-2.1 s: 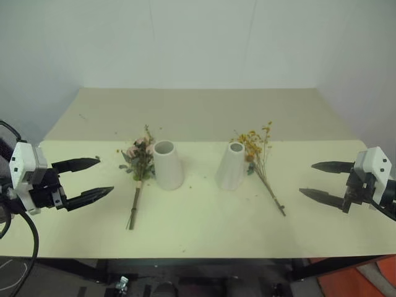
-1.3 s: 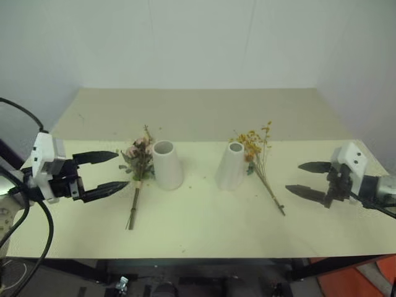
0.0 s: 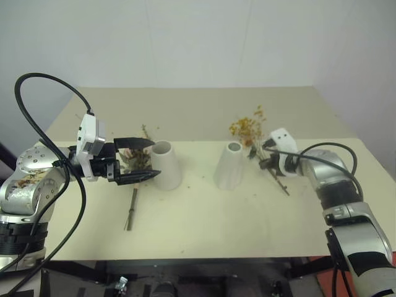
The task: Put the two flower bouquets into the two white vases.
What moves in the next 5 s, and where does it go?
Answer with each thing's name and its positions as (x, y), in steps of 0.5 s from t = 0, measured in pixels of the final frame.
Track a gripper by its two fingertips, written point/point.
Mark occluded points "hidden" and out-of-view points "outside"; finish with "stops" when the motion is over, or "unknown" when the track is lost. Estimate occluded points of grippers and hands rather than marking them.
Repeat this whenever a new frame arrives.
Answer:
yellow flower bouquet: (257, 146) (281, 57) (255, 58) (242, 66) (240, 72) (242, 77) (243, 83) (231, 97) (231, 112) (240, 118) (245, 119)
left gripper: (155, 143)/(161, 171) (156, 143)/(162, 171) (157, 144)/(163, 172) (158, 143)/(163, 171) (154, 126)/(161, 152) (151, 116)/(159, 141) (151, 115)/(159, 139) (150, 114)/(158, 139) (139, 124)/(147, 146) (133, 143)/(138, 161) (135, 164)/(134, 178)
right gripper: (262, 161)/(259, 165) (262, 86)/(259, 89) (237, 87)/(235, 89) (223, 97)/(221, 99) (221, 105)/(218, 108) (223, 109)/(220, 111) (226, 114)/(222, 116) (240, 116)/(225, 126) (261, 129)/(242, 149) (262, 144)/(250, 169) (251, 154)/(246, 183)

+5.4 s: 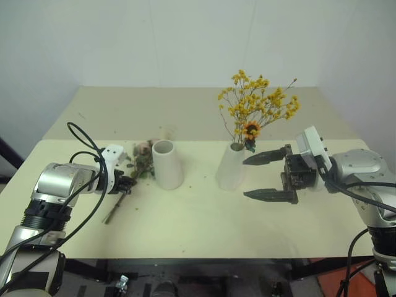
pink rose bouquet: (137, 171) (118, 114) (121, 44) (148, 43) (156, 50) (164, 56) (164, 66) (165, 81) (165, 89) (174, 101) (184, 112)
left gripper: (136, 181)/(131, 191) (116, 135)/(114, 139) (125, 76)/(127, 79) (151, 75)/(153, 78) (158, 84)/(161, 87) (165, 92)/(169, 95) (164, 99)/(168, 102) (164, 116)/(169, 118) (161, 125)/(175, 135) (139, 142)/(155, 158) (118, 153)/(132, 174)
right gripper: (243, 163)/(243, 194) (243, 160)/(240, 190) (243, 143)/(235, 173) (249, 141)/(242, 170) (250, 142)/(243, 171) (250, 144)/(245, 173) (251, 144)/(244, 174) (251, 146)/(244, 175) (250, 146)/(244, 176) (252, 147)/(246, 176) (254, 147)/(248, 176)

